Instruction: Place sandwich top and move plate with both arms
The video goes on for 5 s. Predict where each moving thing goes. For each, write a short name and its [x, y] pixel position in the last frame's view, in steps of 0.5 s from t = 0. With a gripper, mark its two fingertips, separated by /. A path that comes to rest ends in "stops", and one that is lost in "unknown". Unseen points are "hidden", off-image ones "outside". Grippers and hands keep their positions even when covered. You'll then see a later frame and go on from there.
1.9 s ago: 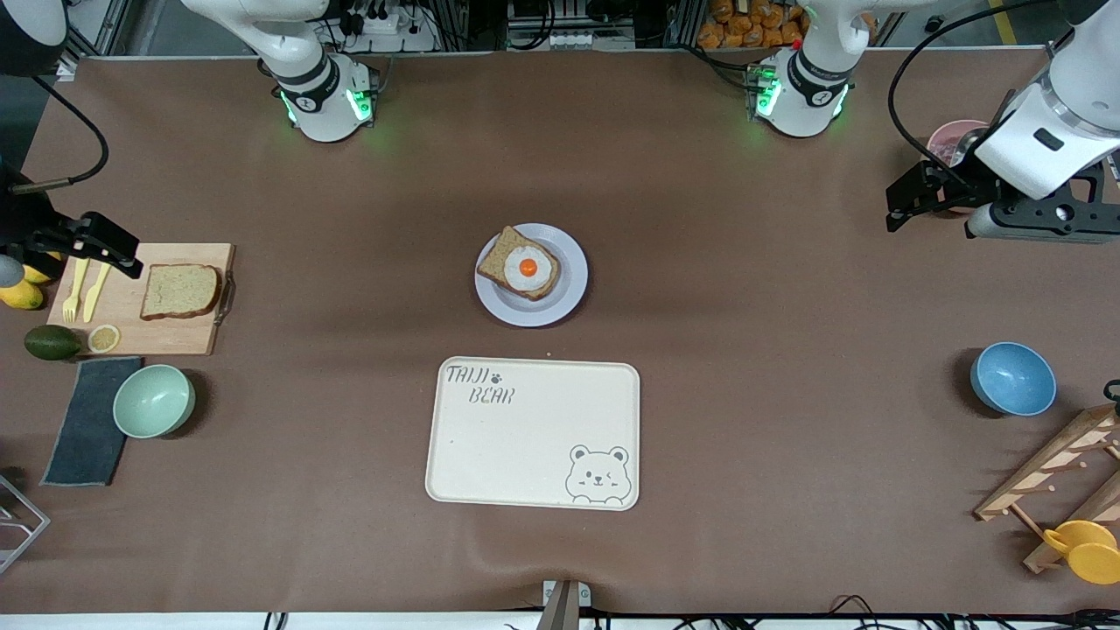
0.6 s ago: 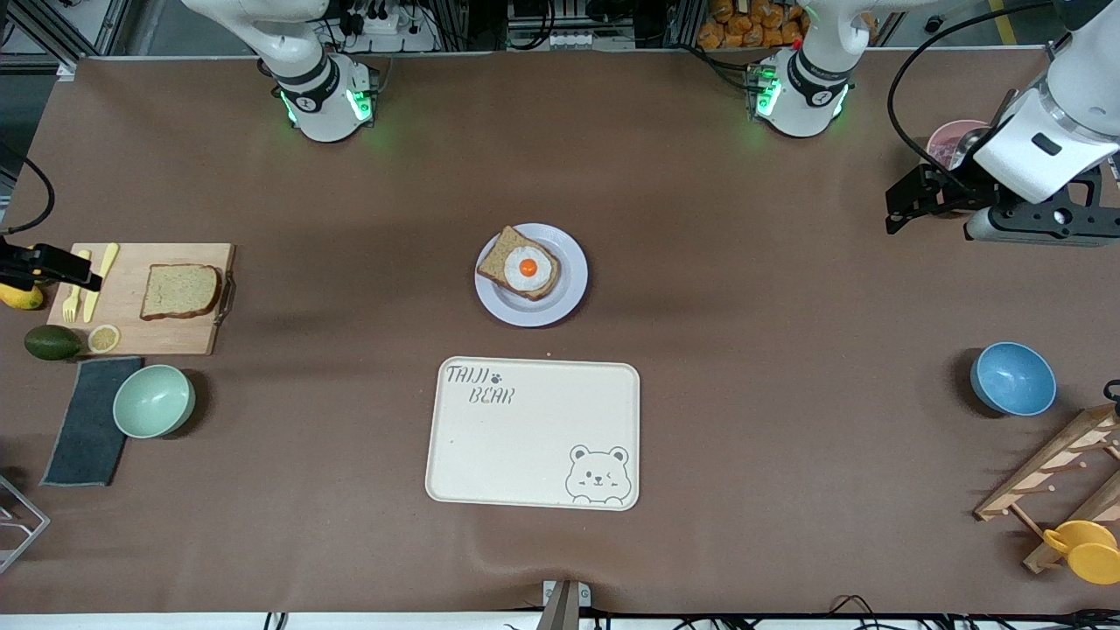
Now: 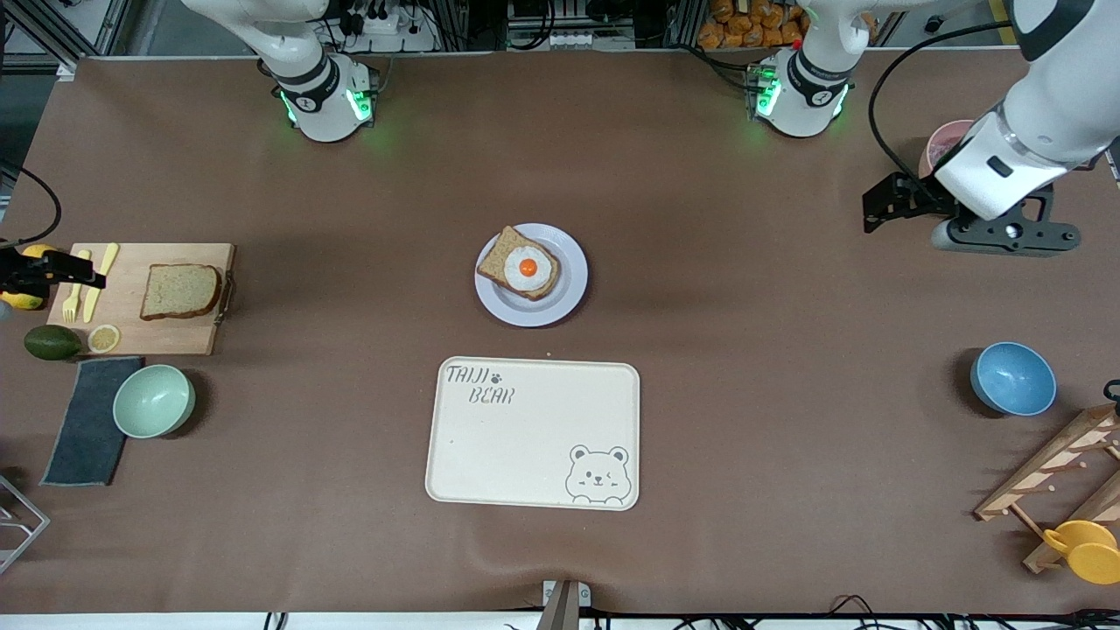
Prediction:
plain bread slice: [180, 290] [180, 290] [180, 290] [180, 290] [180, 290] [180, 290] [183, 291] [202, 300] [264, 318] [329, 326] [421, 321]
robot's left gripper: [868, 229]/[936, 234] [872, 230]/[932, 234] [887, 234]/[937, 236] [899, 242]/[938, 247] [897, 254]/[934, 262] [872, 271]/[909, 280] [756, 272]/[794, 286] [716, 268]/[750, 279] [702, 268]/[730, 280] [670, 273]/[698, 282] [671, 273]/[699, 282]
robot's right gripper: [48, 292]/[101, 283] [68, 293]/[107, 281] [108, 307]/[139, 293] [129, 296]/[153, 287] [143, 296]/[162, 289] [150, 296]/[158, 292] [158, 296]/[161, 294] [162, 303]/[164, 302] [212, 329]/[214, 328] [295, 326]/[298, 326] [389, 322]/[392, 322]

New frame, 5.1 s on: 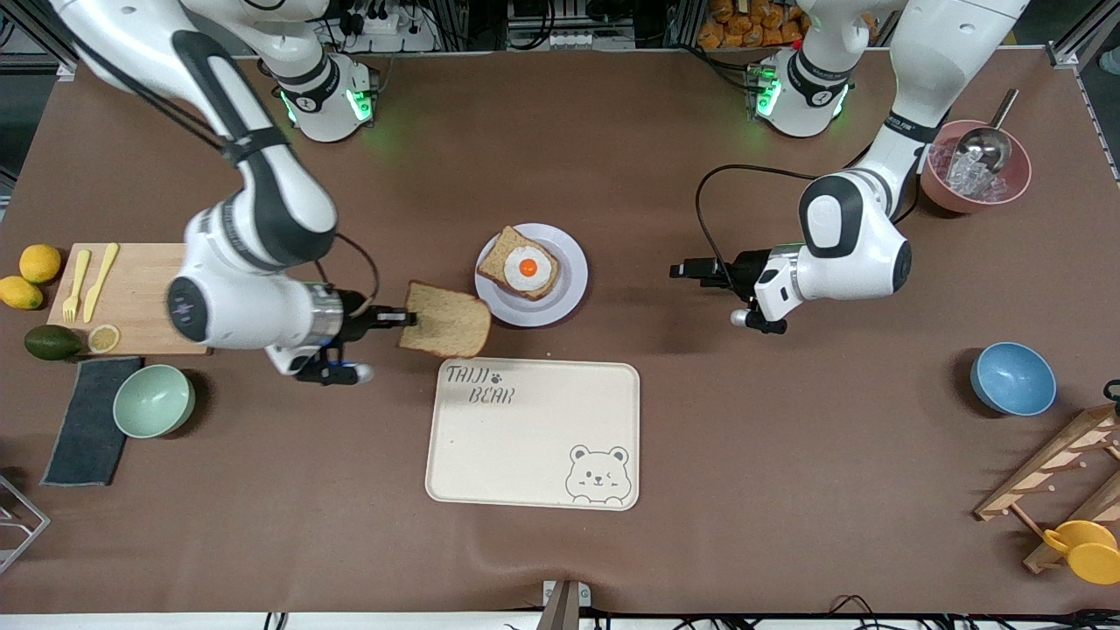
plain bread slice: [445, 320] [502, 279] [521, 258] [525, 257] [525, 256] [525, 256] [525, 256] [525, 256] [526, 256] [530, 259] [543, 267]
robot's left gripper: [671, 273]/[699, 281] [670, 274]/[697, 281] [656, 280]/[680, 285] [613, 272]/[639, 276] [604, 273]/[630, 275] [590, 268]/[615, 268] [581, 267]/[605, 268] [569, 271]/[594, 271] [565, 272]/[591, 270] [563, 264]/[576, 262] [567, 269]/[570, 268]
robot's right gripper: [414, 317]/[417, 317] [466, 278]/[469, 278] [489, 255]/[492, 255] [484, 252]/[503, 252] [457, 263]/[492, 265] [351, 299]/[396, 309] [234, 333]/[283, 340] [120, 314]/[176, 315] [47, 246]/[110, 243] [25, 235]/[94, 233] [5, 237]/[79, 239]

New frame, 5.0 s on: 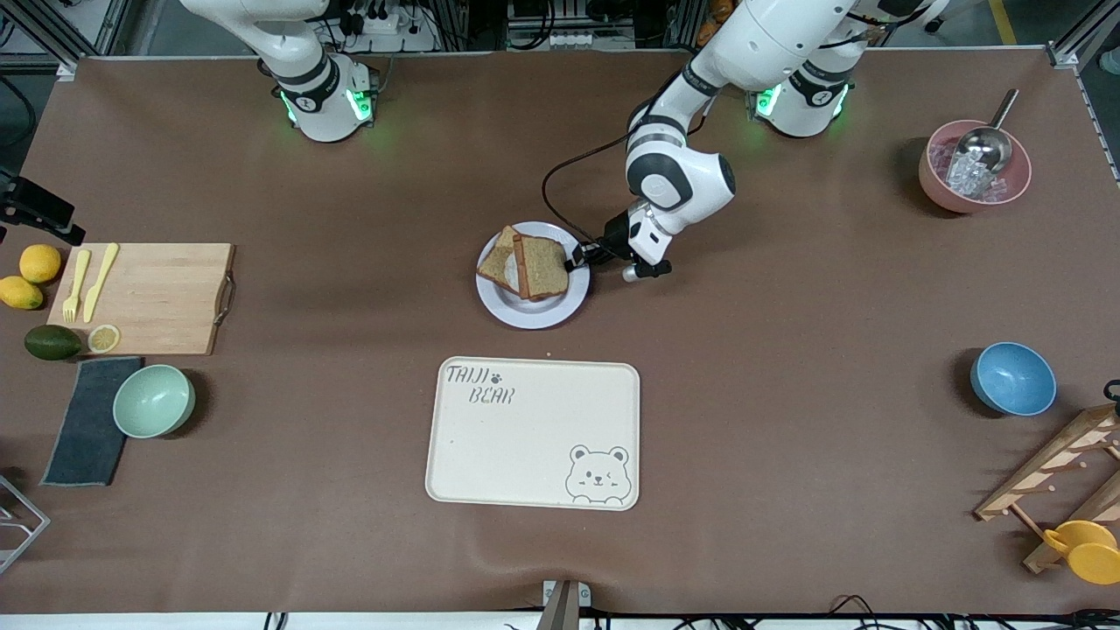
plain bread slice: [541, 266] [566, 283] [555, 301] [554, 323] [554, 338] [548, 343] [540, 369] [544, 420] [527, 432] [526, 441] [524, 456]
round white plate: [532, 277] [543, 286] [554, 294] [562, 307] [563, 320] [558, 324] [548, 346] [551, 396] [535, 411] [535, 420] [532, 438]
bread slice with fried egg: [520, 264] [529, 279] [539, 288] [546, 303] [547, 316] [541, 320] [529, 346] [532, 398] [516, 411] [516, 420] [512, 434]
robot's left gripper: [567, 268]/[570, 268] [578, 275]/[580, 275] [586, 279]/[588, 279] [590, 287]/[592, 286] [595, 304]/[597, 303] [587, 303]/[589, 302] [578, 323]/[580, 322] [580, 376]/[581, 374] [561, 390]/[562, 389] [563, 400]/[564, 398] [565, 412]/[567, 410]
robot's right gripper: [5, 238]/[79, 239] [3, 239]/[78, 241] [2, 239]/[77, 241] [5, 240]/[79, 241] [6, 241]/[81, 242] [6, 241]/[80, 243] [8, 243]/[82, 246] [11, 245]/[85, 248] [10, 253]/[84, 255] [13, 255]/[87, 258] [19, 257]/[91, 262]

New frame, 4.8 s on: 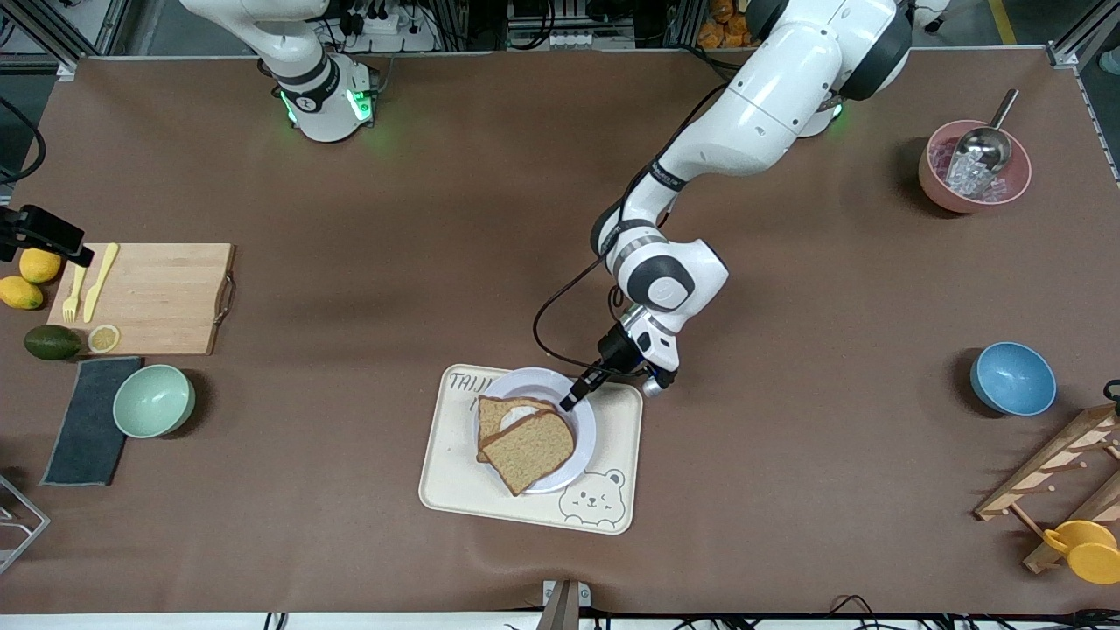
robot's left gripper: [564, 408]/[565, 407] [566, 419]/[575, 413] [578, 419]/[605, 409] [594, 417]/[625, 409] [656, 443]/[693, 435] [744, 460]/[787, 458] [777, 430]/[819, 432] [825, 378]/[870, 383] [902, 306]/[956, 311] [929, 243]/[991, 247] [902, 225]/[973, 224]

